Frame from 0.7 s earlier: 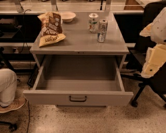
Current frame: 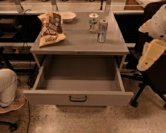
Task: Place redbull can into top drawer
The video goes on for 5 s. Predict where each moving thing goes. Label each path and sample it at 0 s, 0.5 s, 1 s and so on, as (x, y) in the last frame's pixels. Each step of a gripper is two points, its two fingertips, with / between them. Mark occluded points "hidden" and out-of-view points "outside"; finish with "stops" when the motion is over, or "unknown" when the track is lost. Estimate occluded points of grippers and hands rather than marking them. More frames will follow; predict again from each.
silver and blue Red Bull can: (102, 31) (102, 31) (102, 31) (102, 31) (102, 31) (102, 31) (102, 31) (102, 31) (103, 31) (107, 32) (119, 31)
robot gripper: (141, 69)/(140, 62) (130, 55)/(132, 50) (125, 48)/(127, 44) (121, 45)/(124, 41) (113, 41)/(116, 36) (104, 37)/(107, 32) (99, 34)/(102, 30) (93, 31)/(97, 27) (94, 30)/(98, 27) (100, 29)/(103, 27) (111, 29)/(115, 27)

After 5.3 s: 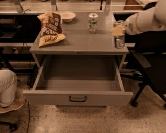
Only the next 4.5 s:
silver and blue Red Bull can: (119, 34) (120, 36) (118, 41) (114, 50) (110, 58) (106, 67) (102, 75) (97, 79) (93, 81) (92, 81)
robot gripper: (110, 32)/(115, 30) (111, 34)/(115, 31) (109, 40)/(113, 37) (105, 49)/(109, 45) (101, 58)/(105, 54) (98, 67)/(101, 63) (94, 77)/(97, 72) (90, 81)/(92, 76) (86, 82)/(89, 77) (83, 83)/(87, 77)

